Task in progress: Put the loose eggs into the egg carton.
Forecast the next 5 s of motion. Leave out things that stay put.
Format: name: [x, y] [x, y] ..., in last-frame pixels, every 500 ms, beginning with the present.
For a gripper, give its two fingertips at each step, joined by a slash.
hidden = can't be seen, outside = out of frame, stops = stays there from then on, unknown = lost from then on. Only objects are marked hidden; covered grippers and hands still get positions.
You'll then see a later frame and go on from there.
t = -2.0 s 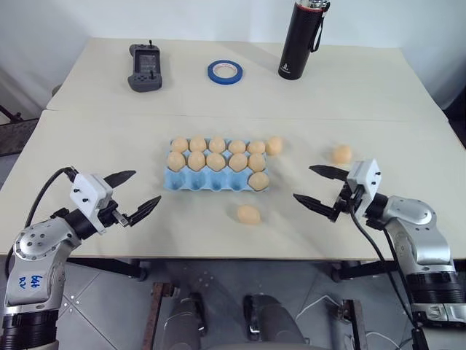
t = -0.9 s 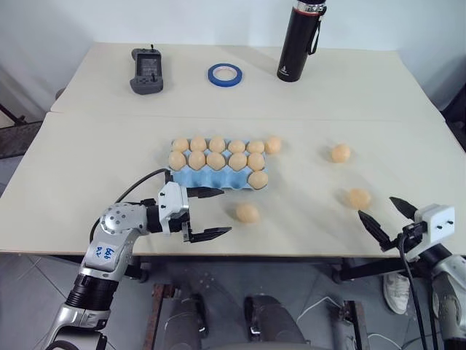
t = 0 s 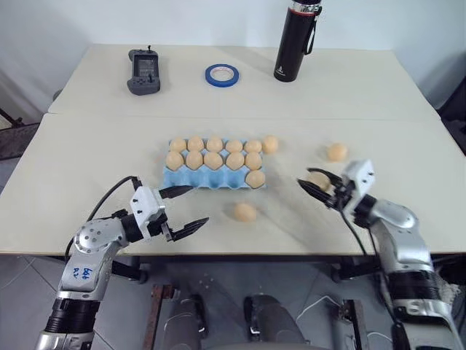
brown egg: [317, 182] [248, 165] [241, 180] [238, 179] [236, 179] [237, 179] [234, 179] [234, 178] [237, 179] stops
brown egg: [336, 152] [343, 154] [346, 155] [341, 153] [338, 152] [339, 152] [237, 152] [214, 176] [216, 179] stops
left gripper: [194, 187]/[210, 217] [175, 190]/[194, 217] [175, 192]/[196, 219] [197, 186]/[215, 216] [206, 184]/[223, 215] [197, 184]/[216, 214] [159, 193]/[183, 217] [152, 197]/[177, 220] [186, 190]/[205, 220] [199, 189]/[213, 221] [176, 199]/[193, 227]
right gripper: [296, 179]/[307, 169] [229, 166]/[237, 153] [237, 175]/[256, 149] [313, 190]/[343, 178] [336, 176]/[365, 169] [325, 151]/[342, 143] [222, 155]/[242, 144] [198, 176]/[216, 153] [277, 198]/[293, 171] [298, 217]/[314, 191] [244, 226]/[253, 197]

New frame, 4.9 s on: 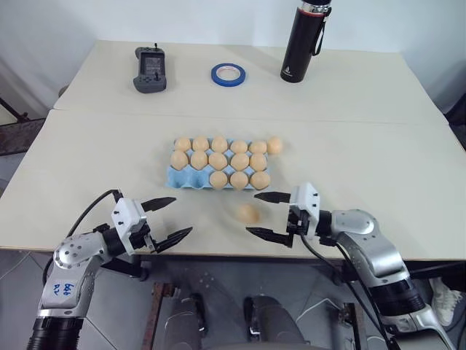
brown egg: [239, 180] [237, 180] hidden hidden [235, 181] [234, 180] [232, 180] [229, 180] [226, 180] [224, 181] hidden
brown egg: [218, 179] [216, 180] [215, 179] [212, 181] [214, 180] [213, 179] [211, 180] [208, 180] [205, 181] stops
brown egg: [248, 214] [245, 211] [199, 169] [189, 178] [193, 178] [192, 177] [190, 178] [187, 179] [184, 179] stops
brown egg: [274, 145] [272, 145] [270, 144] [267, 144] [270, 144] [269, 144] [267, 145] [266, 145] [246, 145] [224, 143] [188, 158]
left gripper: [177, 198]/[193, 227] [171, 201]/[191, 230] [153, 201]/[177, 224] [157, 197]/[181, 221] [179, 191]/[200, 217] [198, 186]/[216, 214] [188, 187]/[209, 214] [179, 188]/[202, 214] [158, 191]/[184, 213] [132, 195]/[160, 214] [117, 199]/[149, 215]
right gripper: [245, 228]/[254, 195] [237, 217]/[248, 201] [189, 176]/[203, 160] [195, 183]/[211, 153] [270, 176]/[293, 154] [297, 179]/[322, 161] [276, 168]/[296, 148] [256, 157]/[270, 136] [240, 155]/[251, 137] [223, 153]/[232, 137] [183, 167]/[192, 145]

